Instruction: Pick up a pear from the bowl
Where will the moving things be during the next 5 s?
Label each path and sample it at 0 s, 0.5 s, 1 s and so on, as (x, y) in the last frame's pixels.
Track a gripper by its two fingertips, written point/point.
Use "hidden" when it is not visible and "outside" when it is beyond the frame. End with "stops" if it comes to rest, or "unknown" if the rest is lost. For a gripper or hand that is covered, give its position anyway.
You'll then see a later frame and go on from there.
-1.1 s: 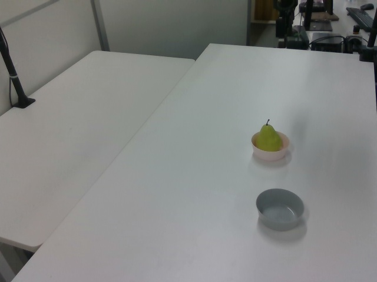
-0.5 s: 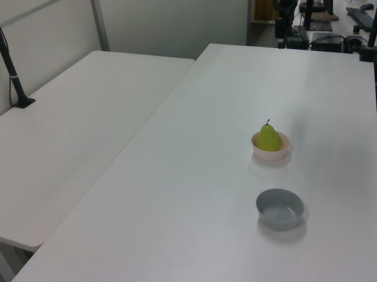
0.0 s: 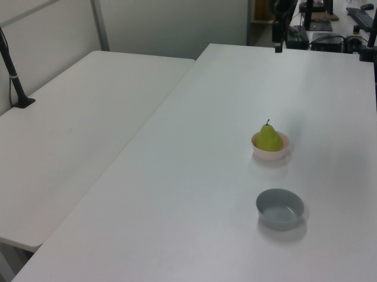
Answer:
green pear: (269, 140) (269, 140) (269, 140) (269, 140) (269, 140) (269, 140) (269, 140) (270, 122) (273, 100) (278, 78) (273, 100)
gripper: (283, 41)/(278, 53) (268, 57)/(268, 71) (271, 83)/(275, 98) (268, 109)/(273, 124) (266, 128)/(272, 143) (268, 134)/(273, 147) (268, 134)/(273, 146) (269, 118)/(274, 129) (273, 94)/(277, 104) (281, 73)/(282, 81) (274, 97)/(275, 106)

